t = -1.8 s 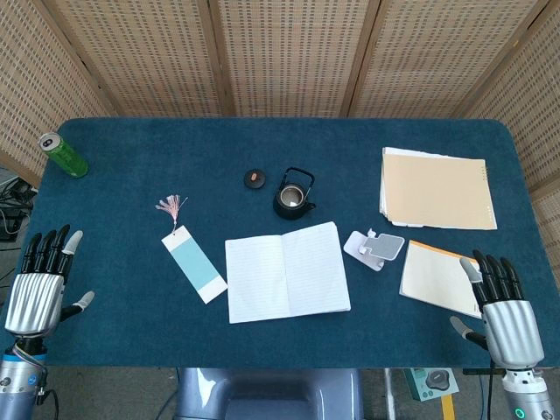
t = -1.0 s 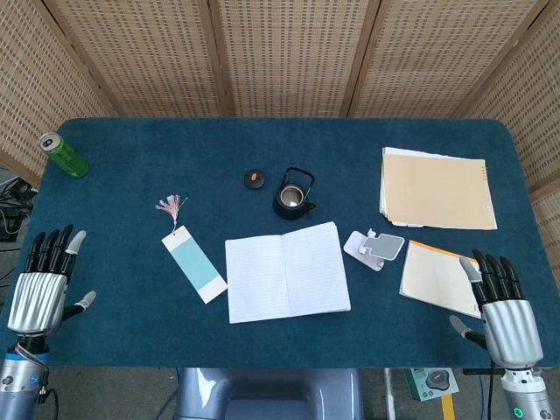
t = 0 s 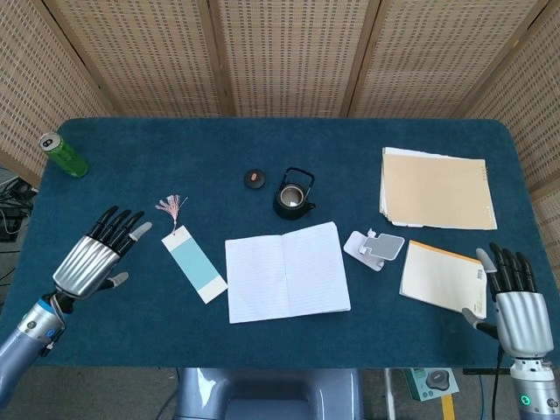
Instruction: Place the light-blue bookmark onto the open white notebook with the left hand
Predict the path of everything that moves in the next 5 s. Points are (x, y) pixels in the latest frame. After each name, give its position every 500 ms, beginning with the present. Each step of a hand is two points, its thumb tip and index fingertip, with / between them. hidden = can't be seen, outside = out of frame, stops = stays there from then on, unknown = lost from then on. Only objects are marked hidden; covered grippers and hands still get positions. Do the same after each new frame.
left robot hand: (127, 275)/(150, 224) (142, 277)/(171, 237) (156, 276)/(184, 242) (169, 275)/(198, 246) (177, 277)/(208, 250) (182, 277)/(212, 252) (184, 277)/(213, 254) (185, 276)/(214, 255) (185, 276)/(214, 255) (186, 277)/(214, 256) (192, 274)/(221, 255)
right robot hand: (464, 310)/(479, 249) (473, 304)/(489, 243) (478, 300)/(497, 240) (482, 297)/(503, 238) (485, 296)/(507, 237) stops

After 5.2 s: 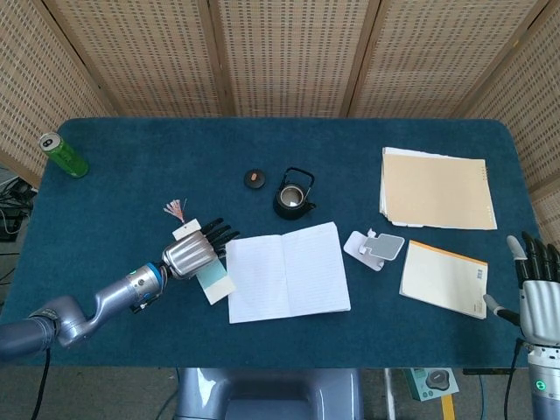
light-blue bookmark with pink tassel: (203, 259) (242, 261) (255, 267) (264, 270) (270, 273) stops
left robot hand: (194, 273)/(224, 255) (235, 277)/(264, 260) (249, 284)/(279, 271) (258, 286)/(288, 276) (262, 287)/(293, 277) (260, 285)/(299, 270) (250, 284)/(284, 273) (245, 286)/(273, 279) stops
right robot hand: (486, 296)/(509, 236) (488, 296)/(514, 235) (491, 295)/(519, 235) stops

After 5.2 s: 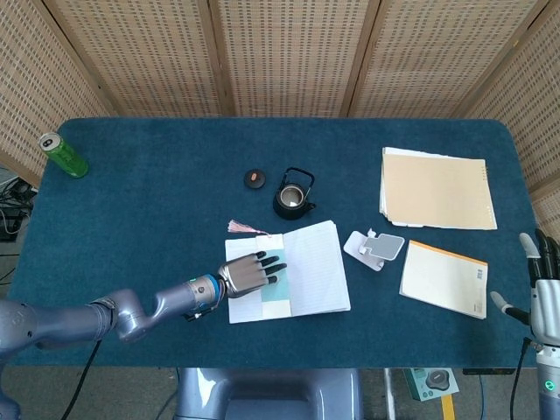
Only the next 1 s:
left robot hand: (249, 286)/(277, 279) (250, 278)/(286, 257) (180, 264)/(193, 218)
right robot hand: (492, 293)/(522, 234) (490, 293)/(519, 234) (478, 299)/(502, 239)

